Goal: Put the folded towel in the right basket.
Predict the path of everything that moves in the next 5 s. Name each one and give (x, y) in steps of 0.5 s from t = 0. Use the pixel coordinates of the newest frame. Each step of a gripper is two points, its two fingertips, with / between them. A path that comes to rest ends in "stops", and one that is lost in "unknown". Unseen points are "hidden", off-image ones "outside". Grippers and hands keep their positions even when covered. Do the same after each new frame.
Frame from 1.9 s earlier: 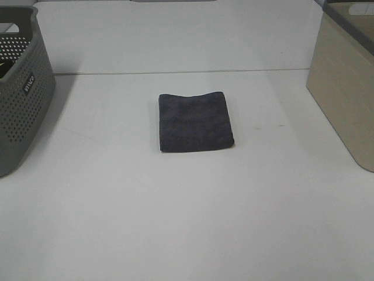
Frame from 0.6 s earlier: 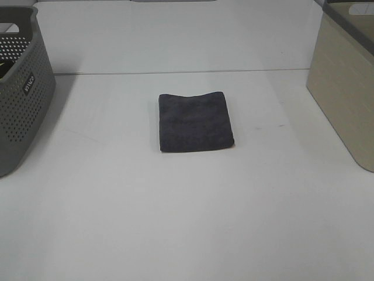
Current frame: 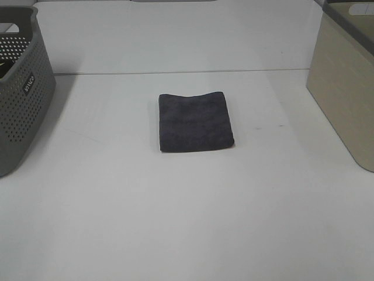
black robot gripper: outside outside outside outside outside outside outside (220, 82)/(257, 85) (212, 90)/(247, 96) (212, 106)/(242, 113) (213, 117)/(233, 120)

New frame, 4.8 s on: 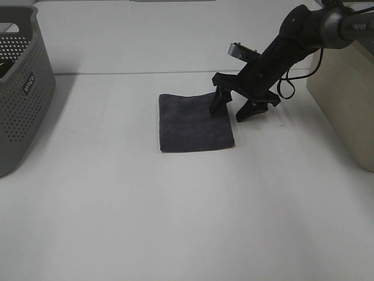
dark gray folded towel: (196, 122) (194, 122) (220, 78) (248, 30) (342, 9) hidden hidden hidden hidden hidden hidden
black robot gripper: (212, 114)/(238, 121) (215, 120)/(224, 119) outside outside outside outside outside outside outside outside outside

